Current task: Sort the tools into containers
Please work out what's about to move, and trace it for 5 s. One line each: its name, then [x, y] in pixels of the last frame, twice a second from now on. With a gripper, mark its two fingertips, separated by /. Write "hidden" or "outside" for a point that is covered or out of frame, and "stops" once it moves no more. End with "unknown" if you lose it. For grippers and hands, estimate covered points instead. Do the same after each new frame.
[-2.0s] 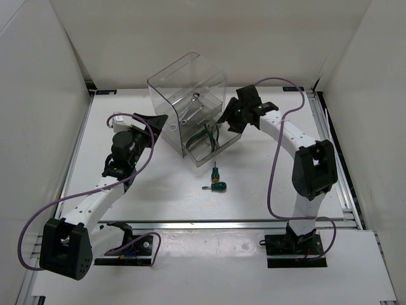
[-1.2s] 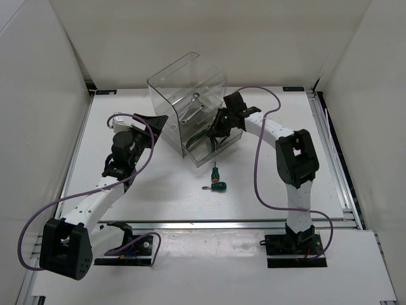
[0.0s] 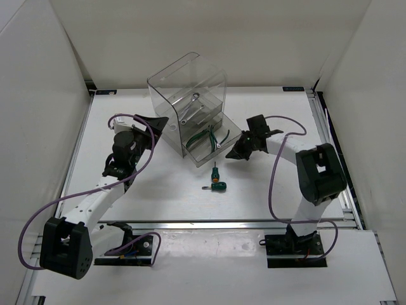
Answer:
clear plastic drawer organizer: [187, 104] [178, 98] [169, 91] [166, 90] [166, 90] [166, 90] [166, 90] [166, 90] [169, 90] [178, 92] [190, 96]
clear drawer for pliers: [209, 138] [198, 126] [189, 117] [187, 116] [187, 116] [187, 116] [187, 116] [187, 116] [186, 114] [186, 114] [192, 118]
clear drawer for screwdrivers: [190, 130] [183, 125] [175, 118] [173, 117] [173, 117] [173, 117] [173, 117] [173, 117] [175, 118] [182, 119] [192, 123]
small green cutting pliers: [219, 138] [208, 125] [199, 117] [197, 115] [197, 115] [197, 115] [197, 115] [197, 115] [197, 111] [198, 108] hidden
large green pliers: [202, 137] [193, 125] [185, 116] [183, 114] [183, 114] [183, 114] [183, 114] [183, 114] [184, 113] hidden hidden
robot's left gripper: [161, 131]/[167, 118] [161, 131]/[167, 118] [161, 131]/[167, 118] [125, 102]/[135, 92] [97, 80]/[97, 80] [112, 78]/[112, 78] [130, 73]/[130, 73] [149, 98]/[149, 98] [156, 99]/[156, 99] [166, 104]/[166, 104] [173, 105]/[173, 105]
robot's right gripper: [226, 157]/[226, 157] [209, 138]/[209, 138] [197, 124]/[197, 124] [206, 129]/[206, 129] [218, 119]/[218, 119] [219, 117]/[219, 117] [216, 119]/[216, 119] [210, 117]/[210, 117] [205, 116]/[205, 116] [199, 115]/[199, 115] [205, 124]/[206, 127]

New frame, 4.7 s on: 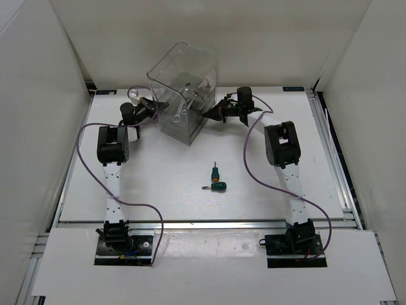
clear plastic drawer organizer: [183, 93] [193, 97] [194, 98] [194, 98] [194, 98] [194, 98] [196, 99] stops
clear drawer for pliers: [187, 114] [195, 119] [196, 120] stops
clear drawer for screwdrivers: [186, 120] [195, 124] [196, 125] [196, 125] [196, 125] [197, 125] [204, 128] [218, 133] [223, 134] stops
robot's left gripper: [169, 104]/[169, 104] [175, 107]/[175, 107] [174, 112]/[174, 112] [169, 117]/[169, 117] [168, 122]/[168, 122] [168, 122]/[168, 122] [168, 120]/[168, 120] [168, 120]/[168, 120] [167, 124]/[167, 124] [165, 135]/[165, 135] [160, 152]/[163, 147]
robot's right gripper: [202, 115]/[202, 115] [209, 121]/[210, 124] [216, 122]/[217, 127] [218, 119]/[220, 123] [216, 119]/[216, 122] [215, 121]/[215, 121] [223, 126]/[223, 126] [236, 136]/[236, 136] [242, 138]/[242, 138] [244, 131]/[248, 136] [216, 184]/[225, 179]

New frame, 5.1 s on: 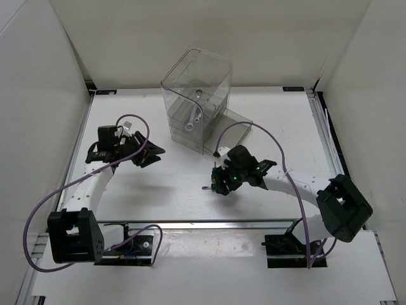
stubby green screwdriver: [215, 187] [215, 187] [217, 189] [226, 167] [230, 138] [222, 136] [218, 143] hidden hidden hidden hidden
green screwdriver with orange cap: [215, 173] hidden hidden hidden [213, 173] [213, 173] [213, 173] [213, 173] [214, 173] [216, 166] [220, 151]
robot's left gripper: [160, 157]/[164, 150] [159, 159]/[164, 151] [160, 159]/[165, 151] [161, 158]/[165, 150] [163, 157]/[167, 146] [164, 150]/[168, 138] [166, 151]/[169, 136] [165, 157]/[169, 140] stops
robot's right gripper: [217, 191]/[226, 184] [216, 191]/[224, 181] [213, 189]/[217, 184] [223, 186]/[228, 183] [225, 127]/[230, 127] [219, 135]/[226, 136] [223, 136]/[232, 137] [207, 167]/[219, 165] [206, 172]/[218, 172] [210, 177]/[217, 177] [216, 136]/[223, 138]

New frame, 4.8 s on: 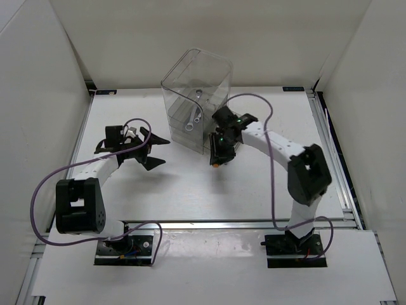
clear drawer for screwdrivers: [222, 133] [222, 133] [222, 133] [222, 133] [222, 133] [215, 130] [200, 126] stops
stubby green screwdriver: hidden hidden [213, 142] [213, 142] [213, 141] [208, 137] [200, 133] hidden hidden hidden hidden
green screwdriver with orange cap: [218, 158] [222, 145] [231, 138] [234, 138] [233, 138] [227, 132] [211, 126] hidden hidden hidden hidden
robot's left gripper: [165, 160]/[169, 142] [166, 159]/[169, 141] [166, 155]/[170, 137] [149, 130]/[152, 113] [149, 120]/[155, 106] [167, 119]/[172, 105] [171, 117]/[175, 103] [172, 124]/[177, 109] [155, 125]/[165, 112] [130, 147]/[146, 141] [117, 161]/[135, 153]
robot's right gripper: [212, 164]/[219, 164] [219, 139]/[226, 141] [220, 132]/[234, 136] [251, 137]/[251, 137] [242, 144]/[242, 144] [235, 137]/[236, 138] [215, 131]/[216, 132] [215, 129]/[219, 134] [255, 116]/[264, 132] [272, 124]/[284, 139] [270, 127]/[283, 141]

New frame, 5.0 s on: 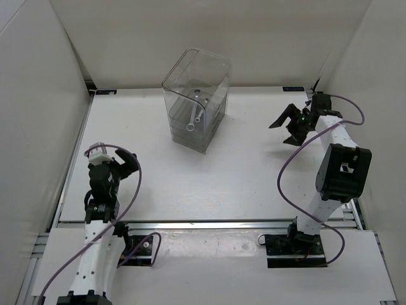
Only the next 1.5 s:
robot's left gripper: [116, 162]/[133, 154] [106, 181]/[118, 165] [102, 177]/[114, 161] [110, 169]/[127, 160]
robot's right gripper: [270, 128]/[283, 141] [269, 129]/[282, 143] [283, 153]/[300, 167] [290, 163]/[309, 177]

